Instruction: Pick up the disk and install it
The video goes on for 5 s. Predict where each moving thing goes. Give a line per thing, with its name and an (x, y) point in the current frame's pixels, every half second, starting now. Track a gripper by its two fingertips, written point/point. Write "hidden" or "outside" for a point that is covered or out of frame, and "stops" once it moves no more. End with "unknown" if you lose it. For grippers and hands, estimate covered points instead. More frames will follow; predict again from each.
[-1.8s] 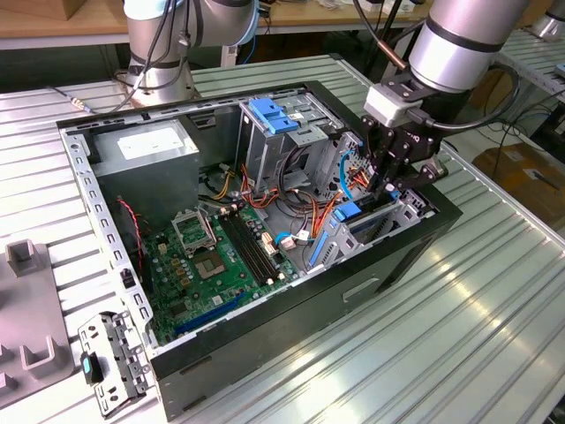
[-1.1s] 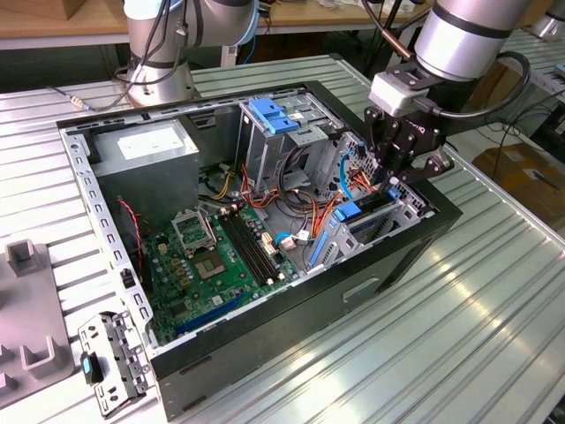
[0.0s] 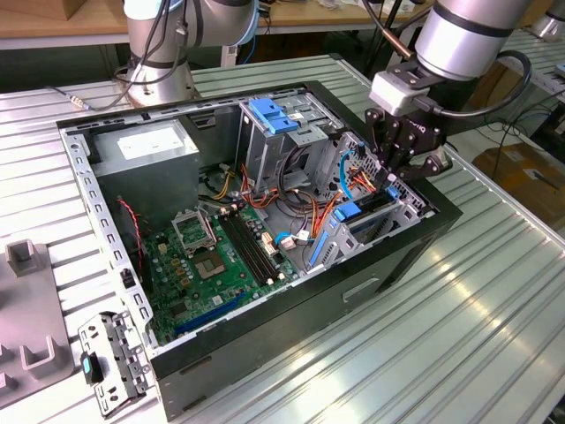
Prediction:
gripper: (382, 183)/(382, 183) (382, 183)/(382, 183) (382, 182)/(383, 183) (381, 183)/(381, 183) (374, 186)/(375, 186) (372, 186)/(372, 187) (374, 182)/(375, 183) (378, 173)/(378, 174) (379, 166)/(380, 166) (374, 162)/(375, 162) (374, 162)/(374, 162)

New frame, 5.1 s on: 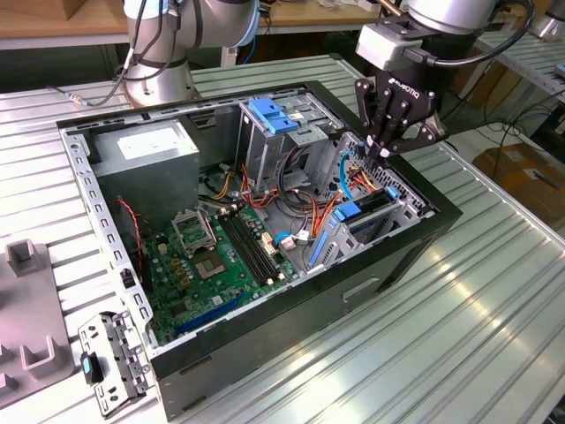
gripper: (374, 162)/(374, 162) (374, 162)/(374, 162) (374, 162)/(374, 162) (369, 155)/(369, 156) (366, 148)/(366, 148) (364, 146)/(364, 146) (364, 146)/(364, 146) (364, 146)/(364, 146) (363, 145)/(363, 146) (363, 142)/(363, 142) (361, 138)/(361, 138)

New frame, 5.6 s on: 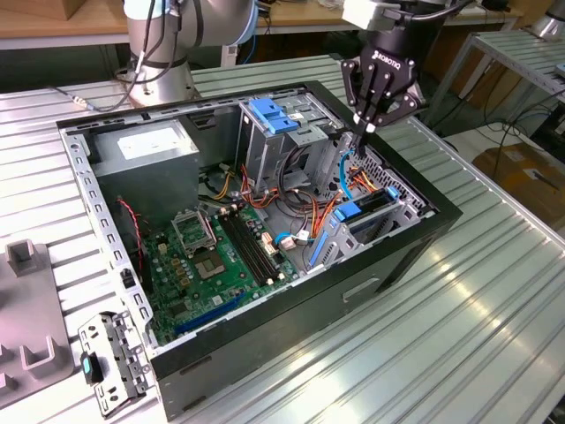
gripper: (361, 141)/(361, 141) (364, 144)/(364, 144) (361, 143)/(367, 147) (361, 144)/(368, 148) (361, 143)/(368, 147) (362, 141)/(369, 145) (362, 140)/(369, 144) (361, 141)/(368, 146) (359, 146)/(366, 150) (361, 150)/(365, 153) (364, 154)/(364, 154)

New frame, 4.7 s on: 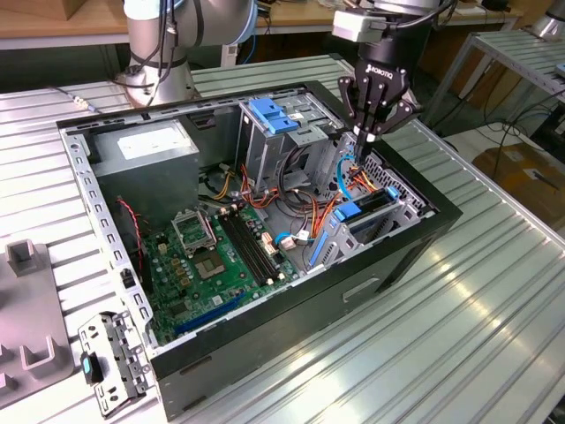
gripper: (362, 152)/(364, 153) (363, 155)/(366, 156) (362, 157)/(369, 160) (366, 159)/(369, 161) (364, 162)/(367, 164) (363, 167)/(366, 169) (361, 171)/(365, 173) (360, 174)/(363, 176) (361, 178)/(364, 180) (362, 179)/(365, 181) (367, 179)/(370, 181)

